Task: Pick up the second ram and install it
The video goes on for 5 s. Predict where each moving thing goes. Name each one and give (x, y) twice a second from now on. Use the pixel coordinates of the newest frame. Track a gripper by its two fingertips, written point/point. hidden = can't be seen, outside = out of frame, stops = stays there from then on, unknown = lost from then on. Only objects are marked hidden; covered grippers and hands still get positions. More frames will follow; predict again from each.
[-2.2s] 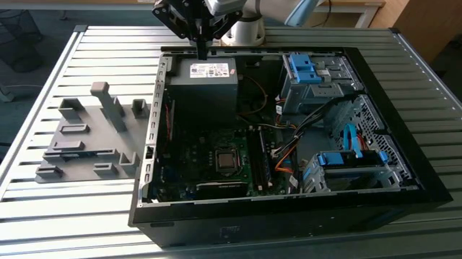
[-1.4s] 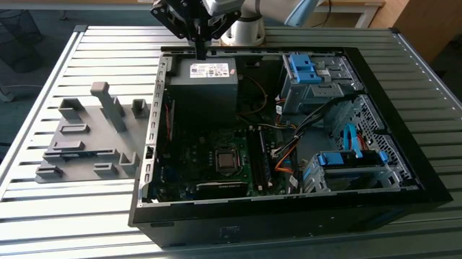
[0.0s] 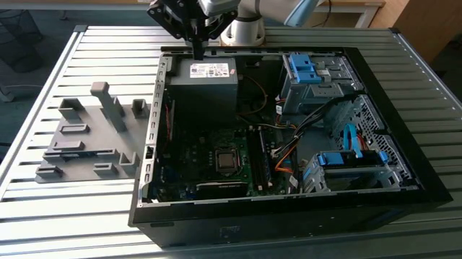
gripper: (200, 69)/(200, 69) (199, 69)/(199, 69) (198, 69)/(198, 69) (197, 69)/(197, 69) (195, 69)/(195, 69) (194, 69)/(194, 69) (193, 69)/(193, 69) stops

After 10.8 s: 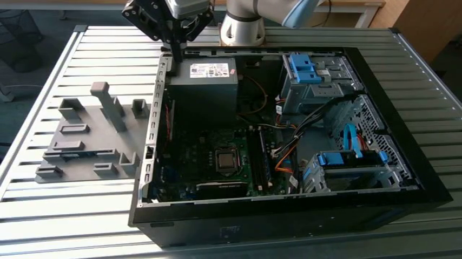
gripper: (181, 70)/(180, 70) (180, 70)/(179, 70) (179, 70)/(178, 70) (177, 70)/(177, 70) (176, 70)/(176, 70) (175, 70)/(174, 70) (173, 70)/(173, 70) (171, 71)/(171, 71) (169, 71)/(169, 71) stops

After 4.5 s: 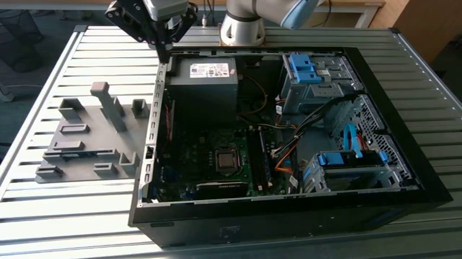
gripper: (168, 71)/(168, 71) (166, 72)/(166, 72) (164, 73)/(164, 73) (162, 74)/(162, 74) (160, 75)/(160, 75) (160, 75)/(159, 75) (159, 75)/(158, 75) (158, 75)/(157, 75) stops

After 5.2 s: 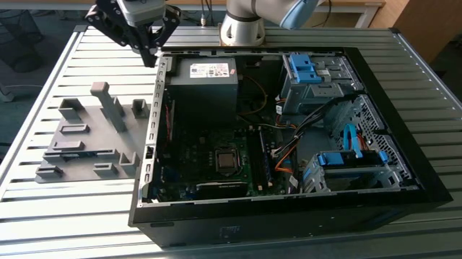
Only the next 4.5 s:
gripper: (154, 75)/(154, 75) (153, 75)/(153, 75) (152, 75)/(152, 75) (151, 75)/(151, 75) (150, 75)/(150, 75) (149, 75)/(148, 75) (147, 75)/(147, 75) stops

